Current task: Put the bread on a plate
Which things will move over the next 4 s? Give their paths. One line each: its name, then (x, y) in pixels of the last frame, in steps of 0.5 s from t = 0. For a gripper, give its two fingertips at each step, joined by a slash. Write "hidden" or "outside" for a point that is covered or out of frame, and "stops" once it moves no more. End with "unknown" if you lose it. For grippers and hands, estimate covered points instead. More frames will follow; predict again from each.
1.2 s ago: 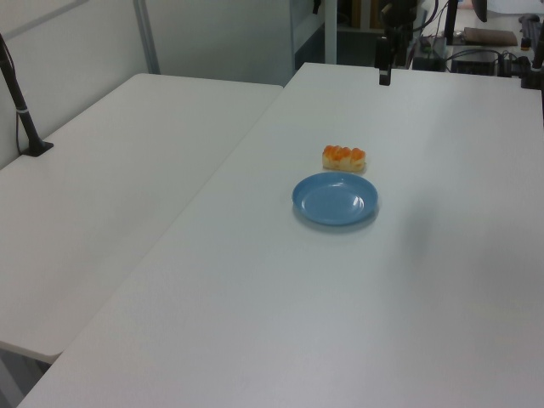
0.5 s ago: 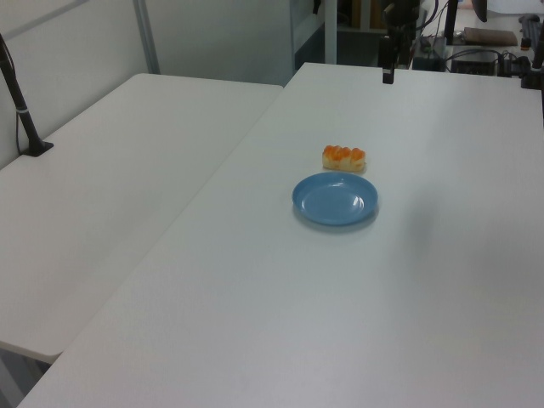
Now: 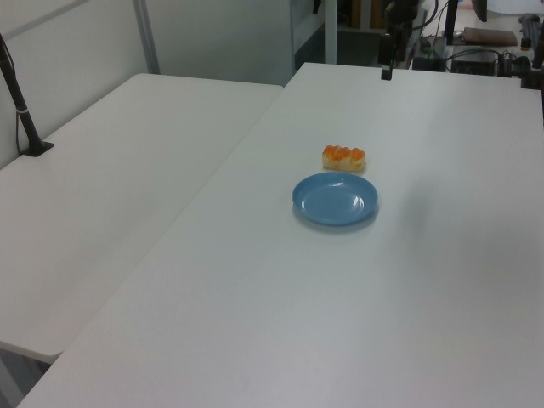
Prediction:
orange-topped bread roll: (344, 158) (344, 158) (344, 158) (344, 158) (342, 155) (339, 151) (337, 164) (333, 186) (332, 191)
gripper: (399, 61)/(387, 79) (379, 87)/(366, 103) (361, 128)/(348, 145) (357, 144)/(344, 161) (348, 153)/(339, 164) (340, 145)/(333, 153) (336, 170)/(332, 180) (333, 184)/(329, 195) (332, 174)/(323, 194)

